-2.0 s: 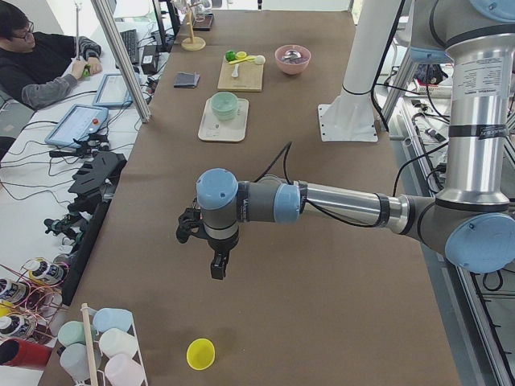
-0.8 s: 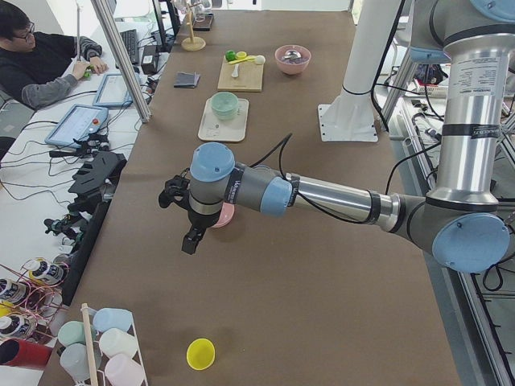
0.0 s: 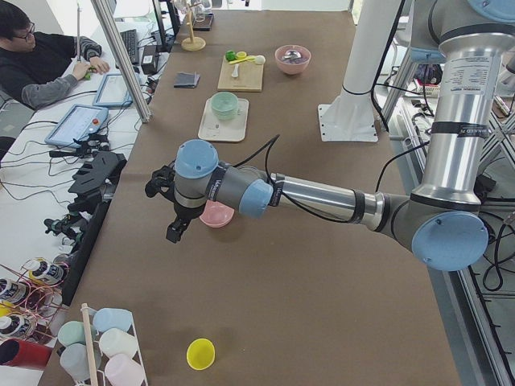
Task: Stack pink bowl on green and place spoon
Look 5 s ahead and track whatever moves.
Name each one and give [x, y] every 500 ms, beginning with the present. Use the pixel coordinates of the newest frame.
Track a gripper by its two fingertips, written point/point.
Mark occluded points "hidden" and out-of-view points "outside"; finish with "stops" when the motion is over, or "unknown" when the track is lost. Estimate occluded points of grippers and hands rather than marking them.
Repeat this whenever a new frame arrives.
small pink bowl: [216, 213] [216, 213] [216, 213] [217, 212] [217, 211] [219, 203] [223, 159] [227, 115] [229, 95] [225, 94] [222, 98]
robot's left gripper: [177, 238]/[195, 215] [187, 245]/[201, 222] [197, 236]/[207, 215] [201, 231]/[210, 213] [206, 224]/[206, 223] [206, 212]/[206, 212] [209, 166]/[209, 165] [225, 120]/[225, 119] [233, 101]/[232, 101] [227, 103]/[227, 102] [224, 106]/[224, 106]
robot's right gripper: [246, 6]/outside [247, 19]/[243, 13] [248, 27]/[245, 20] stops

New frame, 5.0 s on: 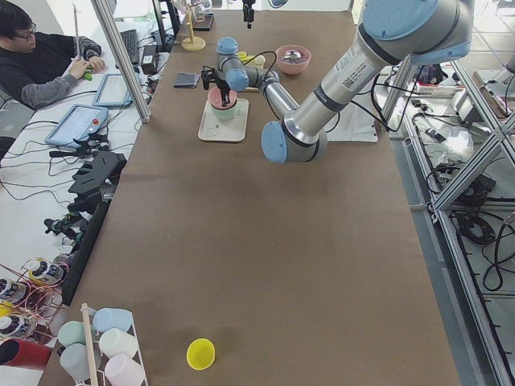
robot's left gripper: [224, 106]/[224, 106] [225, 108]/[225, 107] [226, 109]/[226, 108] [226, 109]/[226, 108] [227, 109]/[227, 109] [224, 112]/[224, 104] [217, 122]/[219, 105] [204, 164]/[212, 143] [199, 227]/[214, 204] [201, 251]/[218, 227] [203, 254]/[220, 229]
robot's right gripper: [248, 28]/[244, 21] [247, 28]/[244, 21] [247, 28]/[244, 21] [247, 28]/[244, 21] [247, 28]/[244, 21] [246, 28]/[243, 22] [244, 29]/[240, 22] [238, 37]/[232, 29] [231, 49]/[222, 41] [230, 64]/[219, 58] [234, 66]/[223, 62]

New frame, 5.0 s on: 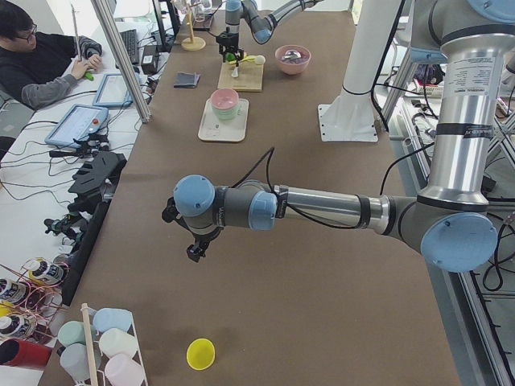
white spoon: [235, 72] [233, 71] [231, 71] [229, 71] [229, 71] [229, 72] [228, 70] [227, 69] [225, 68] [227, 77] [228, 88]
robot's right gripper: [235, 66]/[223, 62] [235, 67]/[225, 63] [237, 67]/[228, 64] [237, 67]/[228, 64] [237, 68]/[229, 66] [236, 69]/[230, 67] [234, 68]/[233, 68] [232, 63]/[231, 63] [235, 66]/[234, 65] [239, 81]/[239, 80] [239, 91]/[239, 90]

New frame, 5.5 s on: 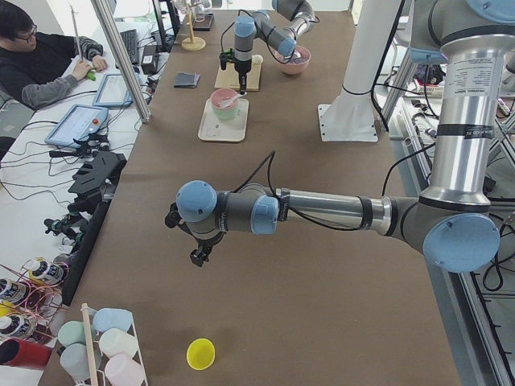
robot's left gripper: [206, 258]/[223, 233] [208, 259]/[223, 234] [222, 272]/[230, 243] [234, 279]/[241, 250] [237, 275]/[242, 246] [240, 271]/[246, 242] [247, 270]/[253, 241] [248, 273]/[254, 243] stops
robot's right gripper: [239, 94]/[239, 91] [236, 93]/[235, 83] [221, 72]/[222, 61] [213, 40]/[214, 31] [228, 14]/[228, 7] [252, 5]/outside [263, 4]/outside stops

